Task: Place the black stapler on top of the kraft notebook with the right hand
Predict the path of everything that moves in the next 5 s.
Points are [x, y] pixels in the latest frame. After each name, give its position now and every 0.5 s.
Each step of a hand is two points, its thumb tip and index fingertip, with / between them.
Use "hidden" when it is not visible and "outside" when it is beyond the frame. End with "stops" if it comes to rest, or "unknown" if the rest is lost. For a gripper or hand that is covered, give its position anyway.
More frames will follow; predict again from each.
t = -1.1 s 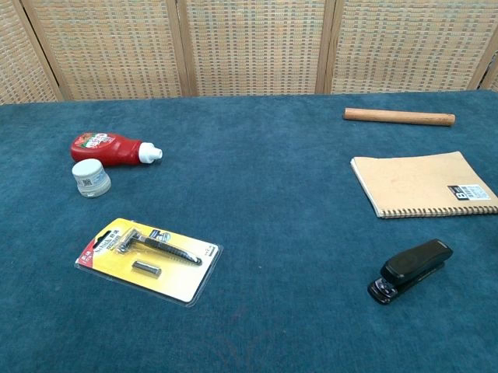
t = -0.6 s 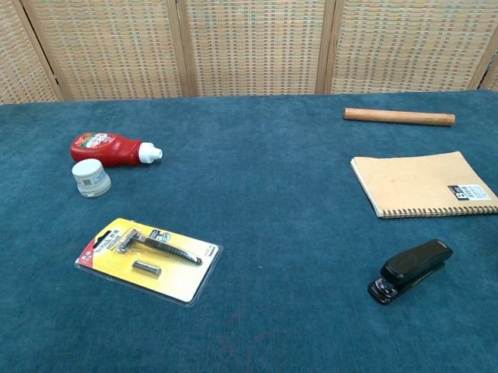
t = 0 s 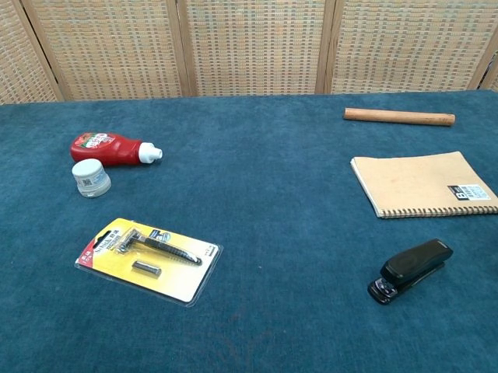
black stapler: [410, 270] [410, 270] [410, 270] [410, 270] [412, 271] [407, 261] [394, 222] [393, 180] [402, 166] [408, 174] [407, 177]
right robot hand: outside [477, 272]/[420, 176] [438, 304]/[385, 222] [420, 301]/[377, 240] [413, 295]/[397, 257] [401, 280]/[400, 250] [391, 240]/[390, 209] [393, 196]/[387, 166] [404, 180]/[392, 153] [410, 186]/[393, 162] [413, 180]/[383, 153]

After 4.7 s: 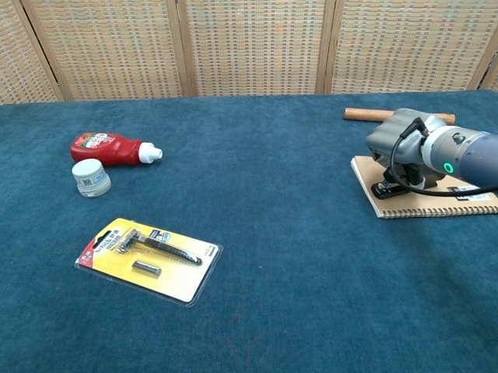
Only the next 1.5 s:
right robot hand: [411, 190]/[391, 167] [415, 174]/[378, 143] [424, 159]/[372, 112] [470, 163]/[423, 109]

